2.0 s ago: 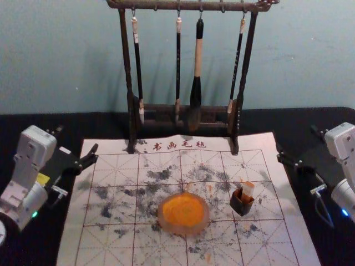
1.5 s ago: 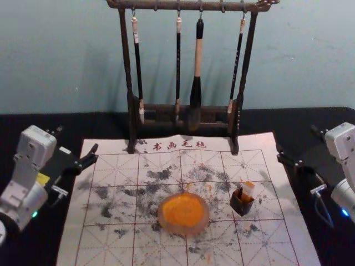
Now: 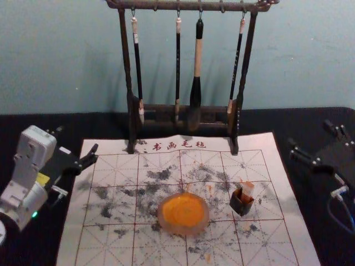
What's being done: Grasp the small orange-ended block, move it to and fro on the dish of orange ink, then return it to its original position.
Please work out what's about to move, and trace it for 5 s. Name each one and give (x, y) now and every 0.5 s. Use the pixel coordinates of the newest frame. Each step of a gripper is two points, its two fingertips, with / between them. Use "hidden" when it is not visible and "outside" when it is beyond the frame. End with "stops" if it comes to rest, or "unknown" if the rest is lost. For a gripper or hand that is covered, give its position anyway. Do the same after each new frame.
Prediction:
robot's right gripper: (291, 140)/(324, 123) (271, 173)/(299, 152) (256, 192)/(280, 170) (247, 194)/(269, 173) (243, 194)/(265, 174) (242, 197)/(263, 176) (242, 197)/(263, 176) (243, 194)/(261, 178) (249, 189)/(256, 183) (253, 188)/(255, 185) (253, 188)/(255, 186)

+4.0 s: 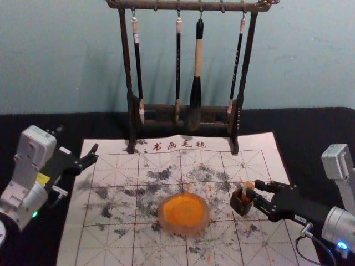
small orange-ended block: (246, 195) (246, 195) (247, 195) (247, 194) (251, 185) (250, 167) (225, 178) (205, 197) (196, 208) (188, 211) (183, 206)
robot's right gripper: (249, 189)/(256, 183) (253, 188)/(255, 185) (253, 188)/(255, 186) (252, 187)/(254, 185) (257, 177)/(260, 174) (257, 160)/(260, 158) (230, 171)/(232, 168) (208, 191)/(210, 188) (200, 200)/(201, 196) (190, 204)/(192, 201) (183, 202)/(185, 198)

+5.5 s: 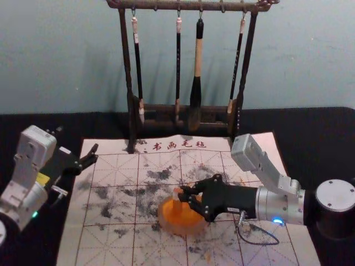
small orange-ended block: (177, 201) (187, 191) (196, 199) (191, 208) (185, 210) (187, 197) (195, 201) (193, 210) (185, 211) (185, 202) (191, 197)
robot's right gripper: (181, 193)/(182, 190) (190, 183)/(192, 180) (199, 192)/(201, 189) (195, 207)/(196, 203) (188, 203)/(190, 199) (190, 190)/(192, 186) (198, 194)/(200, 190) (196, 203)/(198, 200) (187, 205)/(188, 202) (185, 194)/(186, 191) (195, 189)/(196, 186)

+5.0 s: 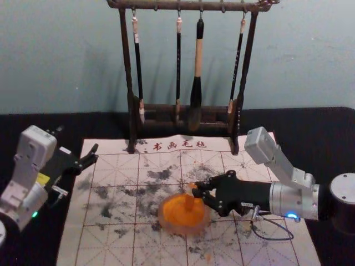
small orange-ended block: (191, 197) (195, 203) (195, 209) (187, 209) (189, 198) (195, 200) (197, 204) (199, 191) (213, 179) (236, 172) (247, 178)
robot's right gripper: (195, 189)/(196, 186) (201, 197)/(202, 194) (200, 204)/(201, 200) (192, 204)/(194, 201) (195, 193)/(196, 190) (203, 196)/(204, 192) (201, 201)/(202, 197) (201, 189)/(202, 185) (218, 173)/(220, 170) (243, 168)/(246, 165) (255, 174)/(257, 172)

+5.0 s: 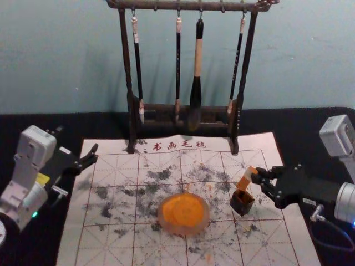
small orange-ended block: (247, 178) (251, 187) (250, 192) (248, 196) (246, 197) (245, 197) (245, 197) (246, 197) (248, 198) stops
robot's right gripper: (255, 174)/(257, 172) (258, 183)/(260, 180) (257, 185)/(260, 183) (255, 192)/(257, 189) (252, 192)/(254, 189) (251, 192)/(253, 189) (252, 192)/(254, 189) (247, 195)/(255, 185) (242, 201)/(259, 179) (241, 189)/(262, 164) (267, 148)/(298, 129)

